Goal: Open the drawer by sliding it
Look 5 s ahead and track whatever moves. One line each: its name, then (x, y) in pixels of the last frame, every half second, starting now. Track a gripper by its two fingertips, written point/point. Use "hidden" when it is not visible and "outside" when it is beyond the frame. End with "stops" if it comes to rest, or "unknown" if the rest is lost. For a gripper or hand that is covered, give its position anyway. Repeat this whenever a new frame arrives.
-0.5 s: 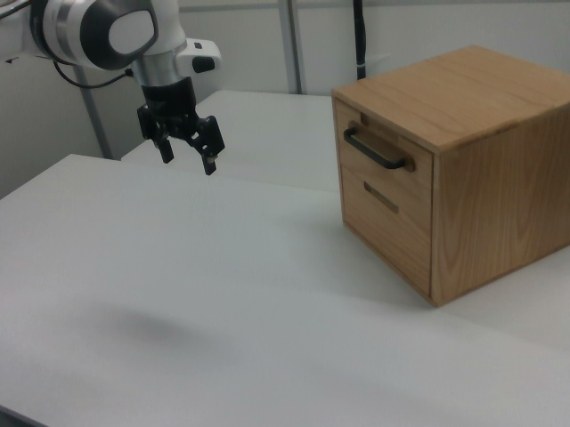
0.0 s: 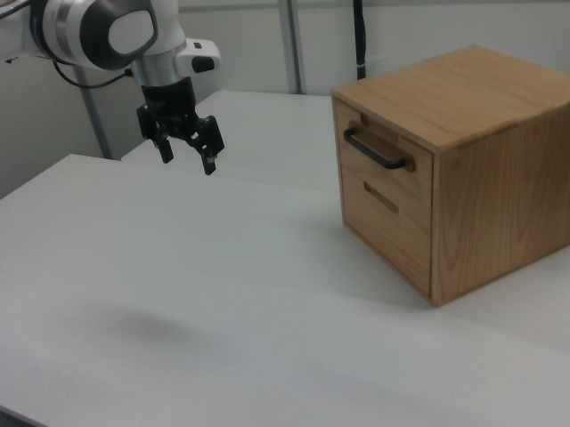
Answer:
gripper: (211, 173)/(172, 162) (211, 173)/(172, 162) (209, 175)/(171, 164) (213, 183)/(171, 182) (216, 177)/(175, 175) (225, 163)/(213, 140) (258, 150)/(278, 115) (321, 145)/(335, 121) (346, 155)/(359, 133) (363, 165)/(376, 144) (368, 160)/(374, 151)

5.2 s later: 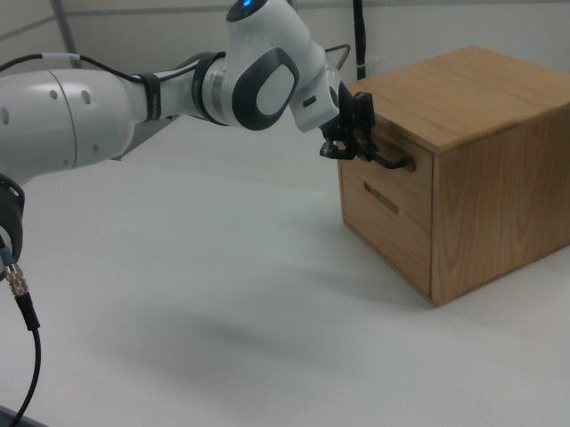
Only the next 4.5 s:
wooden drawer with black handle: (426, 151) (416, 154) (406, 157) (387, 162) (366, 167) (354, 169) (347, 168) stops
wooden cabinet: (457, 166) (457, 166) (457, 166) (455, 165) (453, 163) (448, 160) (442, 156) stops
gripper: (369, 159)/(374, 151) (365, 160)/(369, 152) (343, 166)/(348, 159) (310, 174)/(315, 168) (293, 178)/(298, 172) (281, 179)/(286, 174) (262, 178)/(269, 166) (252, 180)/(266, 152) (241, 174)/(253, 147) (212, 156)/(200, 136)

